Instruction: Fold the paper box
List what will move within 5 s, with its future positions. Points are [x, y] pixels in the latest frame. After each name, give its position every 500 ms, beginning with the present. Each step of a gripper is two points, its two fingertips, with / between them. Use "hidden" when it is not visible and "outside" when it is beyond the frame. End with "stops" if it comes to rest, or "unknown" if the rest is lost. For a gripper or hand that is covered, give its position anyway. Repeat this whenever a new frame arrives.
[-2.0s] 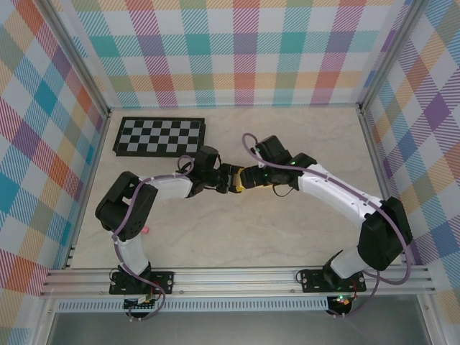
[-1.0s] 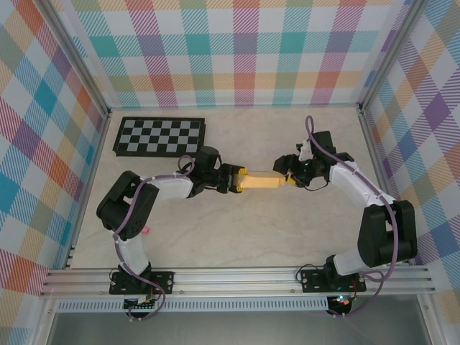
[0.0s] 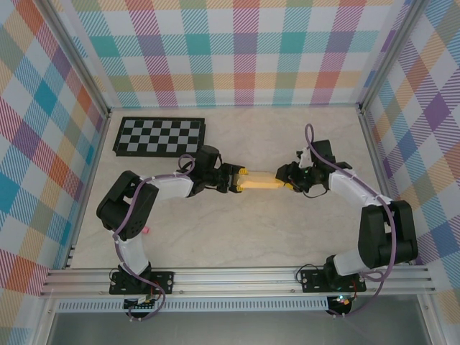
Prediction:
robot's left gripper: [245, 185]/[247, 175] [245, 185]/[247, 174] [245, 185]/[247, 174] [245, 185]/[247, 174] [245, 184]/[247, 173] [246, 185]/[247, 174] [246, 184]/[248, 174] [246, 185]/[248, 174] [246, 184]/[248, 174] [248, 184]/[250, 173] [236, 190]/[240, 165]
robot's right gripper: [275, 178]/[281, 183] [275, 178]/[281, 183] [275, 177]/[279, 181] [275, 177]/[279, 182] [274, 176]/[279, 182] [276, 178]/[285, 187] [284, 178]/[290, 187] [295, 161]/[305, 179] [280, 171]/[279, 193] [271, 172]/[270, 184] [279, 175]/[279, 186]

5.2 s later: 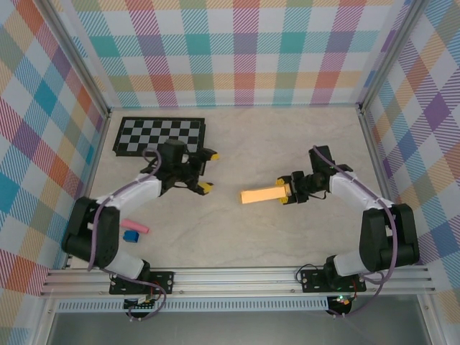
orange paper box: [264, 194] [259, 204] stops
robot's left gripper: [213, 184]/[219, 159] [188, 180]/[206, 166] [200, 182]/[221, 175] [206, 176]/[228, 174] [220, 190]/[231, 194] [227, 187]/[239, 197] [227, 183]/[243, 187] [231, 189]/[245, 187] [233, 190]/[247, 187] [235, 191]/[248, 187] [237, 194]/[250, 191]
robot's right gripper: [276, 187]/[278, 198] [275, 198]/[278, 208] [276, 198]/[279, 215] [297, 194]/[300, 215] [296, 182]/[309, 189] [277, 194]/[291, 191] [282, 181]/[294, 187] [278, 180]/[286, 191] [277, 183]/[285, 194] stops

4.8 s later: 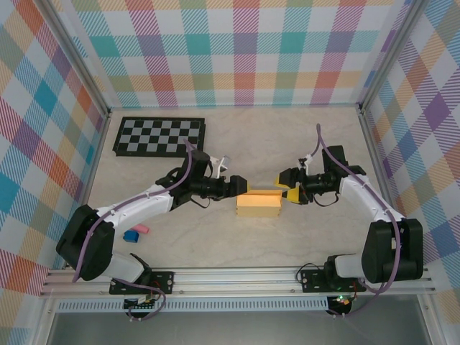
robot's left gripper: [236, 193]/[250, 190] [235, 198]/[248, 195] [233, 199]/[247, 197] [224, 191]/[238, 190] [234, 187]/[247, 186] [238, 190]/[250, 189] [239, 195]/[251, 194] [240, 196]/[252, 197] [237, 196]/[252, 200] [228, 182]/[244, 198] [232, 191]/[240, 216]

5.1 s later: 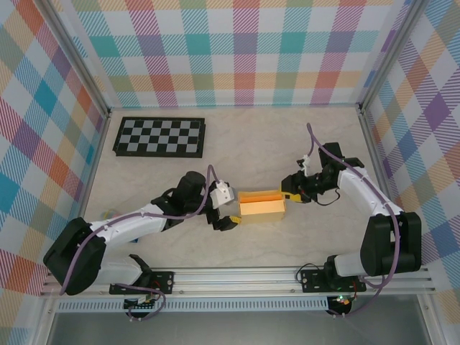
robot's left gripper: [233, 193]/[240, 219] [240, 196]/[244, 222] [244, 200]/[247, 219] [245, 200]/[247, 215] stops
robot's right gripper: [279, 192]/[285, 196] [279, 192]/[285, 196] [279, 192]/[285, 196] [280, 189]/[286, 194] [280, 189]/[287, 193] [282, 186]/[291, 193] [280, 190]/[285, 196] [282, 194]/[286, 199] [282, 194]/[288, 201] [285, 184]/[291, 192] [280, 189]/[286, 198]

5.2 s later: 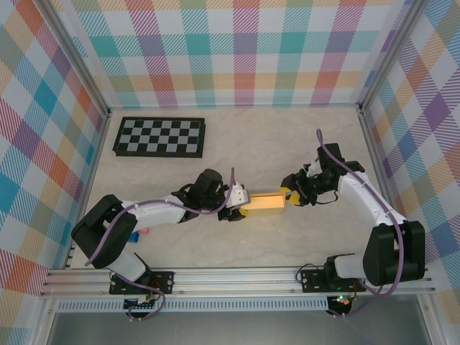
robot's left gripper: [244, 198]/[246, 211] [244, 197]/[247, 210] [240, 190]/[246, 210] [213, 176]/[228, 198] [213, 191]/[229, 192] [217, 189]/[235, 200] [232, 197]/[243, 218] [243, 197]/[249, 213] [244, 199]/[249, 213] stops
robot's right gripper: [279, 190]/[285, 198] [280, 194]/[285, 200] [280, 192]/[285, 198] [282, 192]/[286, 197] [282, 193]/[287, 199] [290, 180]/[304, 188] [284, 185]/[301, 190] [276, 185]/[292, 192] [259, 195]/[275, 207] [252, 195]/[263, 210] [256, 195]/[260, 203]

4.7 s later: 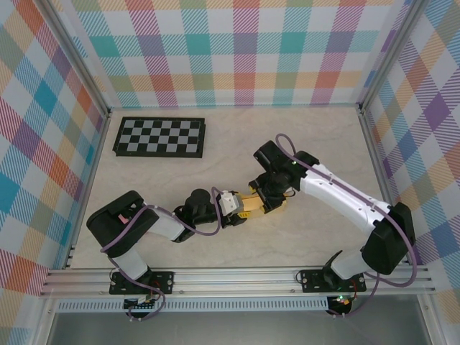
orange paper box: [263, 204] [265, 205] [269, 203] [270, 204] [271, 204] [271, 203] [272, 203] [267, 198] [269, 199] [271, 198] [266, 194]
robot's left gripper: [246, 200]/[250, 213] [244, 197]/[250, 216] [231, 193]/[237, 212] [242, 195]/[251, 220] [249, 203]/[262, 226] [255, 203]/[267, 221] [252, 204]/[261, 215] [251, 202]/[257, 211] [251, 197]/[255, 208] [252, 195]/[255, 206] [249, 191]/[252, 200]
robot's right gripper: [253, 193]/[261, 207] [258, 196]/[259, 198] [259, 191]/[260, 192] [259, 192]/[259, 193] [258, 191]/[259, 192] [260, 193]/[260, 193] [263, 195]/[264, 196] [264, 185]/[274, 195] [256, 185]/[281, 186] [247, 179]/[275, 180] [250, 187]/[279, 191]

